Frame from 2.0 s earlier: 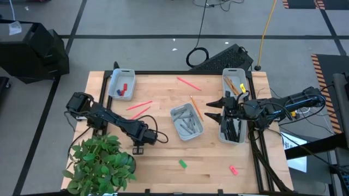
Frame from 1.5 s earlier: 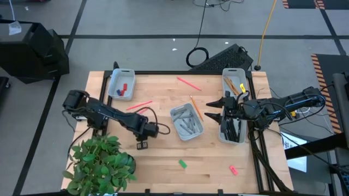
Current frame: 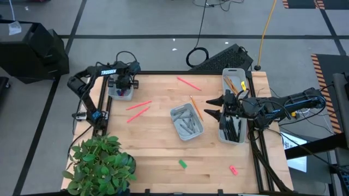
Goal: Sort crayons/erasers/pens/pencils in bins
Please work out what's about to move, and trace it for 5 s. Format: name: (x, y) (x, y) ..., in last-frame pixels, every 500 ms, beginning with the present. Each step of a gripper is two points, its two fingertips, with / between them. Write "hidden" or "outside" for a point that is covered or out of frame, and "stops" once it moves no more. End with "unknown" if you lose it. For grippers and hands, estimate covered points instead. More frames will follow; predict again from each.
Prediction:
robot's left gripper: (121, 89)/(124, 89) (120, 86)/(127, 87) (132, 85)/(139, 87) (152, 102)/(156, 109) (153, 105)/(156, 112) (151, 122)/(152, 131) (149, 127)/(150, 136) (150, 124)/(151, 133) (150, 121)/(152, 130) (150, 113)/(151, 122) (156, 104)/(158, 111)
robot's right gripper: (204, 110)/(206, 102) (204, 110)/(206, 102) (198, 116)/(200, 108) (190, 136)/(191, 127) (215, 161)/(217, 151) (238, 173)/(244, 164) (230, 182)/(238, 177) (229, 177)/(237, 173) (232, 174)/(236, 170) (231, 172)/(232, 171) (203, 149)/(204, 148)

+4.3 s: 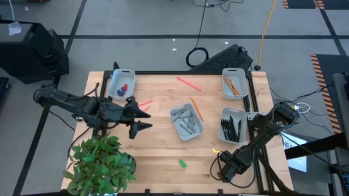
pink eraser: (234, 171) hidden hidden (178, 96) (177, 86) (177, 77) (178, 76) (178, 76) hidden hidden (122, 91)
robot's left gripper: (151, 117)/(153, 126) (151, 108)/(152, 117) (164, 94)/(165, 101) (169, 92)/(168, 98) (168, 83)/(170, 92) (174, 76)/(179, 85) (178, 74)/(183, 83) (178, 75)/(180, 78) (176, 77)/(177, 78) (132, 79)/(133, 80) (126, 89)/(126, 89)
robot's right gripper: (233, 172)/(235, 170) (219, 164)/(220, 163) (184, 120)/(184, 118) (179, 97)/(179, 95) (176, 84)/(177, 82) (177, 78)/(178, 77) (178, 77)/(179, 76) (178, 77)/(179, 76) (179, 78)/(181, 75) (192, 86)/(195, 80) (200, 97)/(201, 90)

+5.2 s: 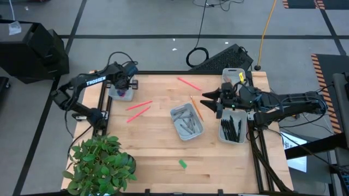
green eraser: (183, 164) (183, 164) (183, 164) (183, 164) (183, 164) (183, 164) (183, 164) (183, 163) (182, 152) (179, 134) (179, 129)
robot's left gripper: (123, 88)/(123, 88) (120, 90)/(124, 90) (122, 87)/(129, 88) (145, 99)/(150, 103) (152, 117)/(154, 122) (151, 118)/(154, 123) (151, 115)/(154, 120) (151, 114)/(153, 120) (152, 115)/(155, 119) (166, 124)/(169, 125) (174, 128)/(177, 128)
robot's right gripper: (201, 100)/(202, 95) (197, 114)/(198, 108) (197, 121)/(198, 113) (189, 148)/(189, 139) (183, 177)/(185, 168) (182, 168)/(184, 160) (184, 166)/(186, 159) (186, 164)/(187, 162) (183, 159)/(184, 156) (177, 132)/(178, 129) (176, 130)/(176, 128)

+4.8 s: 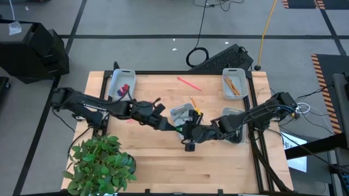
green eraser: (179, 129) (178, 129) hidden hidden hidden hidden hidden (129, 85) (129, 85) (129, 85) hidden
robot's left gripper: (174, 129)/(176, 130) (175, 127)/(177, 127) (175, 125)/(176, 125) (147, 92)/(147, 92) (129, 86)/(130, 86) (118, 91)/(119, 91) (127, 88)/(127, 88) (124, 79)/(126, 80) (122, 79)/(127, 80) (139, 90)/(142, 93) (143, 103)/(146, 106)
robot's right gripper: (176, 130)/(176, 128) (175, 129)/(176, 127) (176, 130)/(177, 122) (196, 115)/(199, 103) (203, 118)/(205, 107) (200, 112)/(203, 102) (198, 108)/(202, 99) (198, 112)/(202, 102) (198, 113)/(202, 104) (199, 115)/(202, 105) (199, 117)/(202, 108)

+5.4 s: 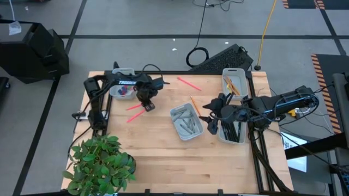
pink pencil: (139, 105) (139, 105) (144, 100) (158, 94) (176, 88) (194, 82) (194, 84) (196, 81) (221, 75) (231, 85) (232, 87)
robot's left gripper: (142, 102)/(143, 106) (144, 103)/(145, 105) (146, 101)/(146, 102) (157, 88)/(158, 89) (185, 72)/(185, 73) (194, 78)/(194, 79) (195, 79)/(195, 80) (187, 72)/(188, 76) (160, 53)/(165, 61) (161, 59)/(165, 67) (160, 58)/(164, 66)
robot's right gripper: (199, 117)/(203, 108) (199, 115)/(202, 106) (198, 115)/(201, 106) (190, 105)/(195, 97) (187, 93)/(191, 86) (189, 88)/(192, 81) (190, 85)/(191, 83) (192, 83)/(193, 82) (220, 78)/(221, 78) (229, 78)/(230, 78) (231, 84)/(232, 83)

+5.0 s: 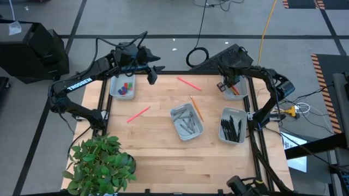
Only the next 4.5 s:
pink pencil: (189, 84) (189, 84) (189, 84) (189, 84) (190, 84) (197, 89) (201, 91) (202, 91) (205, 80) (227, 80)
robot's right gripper: (231, 84)/(232, 83) (227, 80)/(231, 77) (198, 82)/(202, 79) (192, 88)/(195, 85) (197, 91)/(198, 90) (205, 96)/(205, 96) (210, 99)/(210, 99) (208, 99)/(208, 99) (210, 93)/(210, 92) (237, 82)/(237, 81)

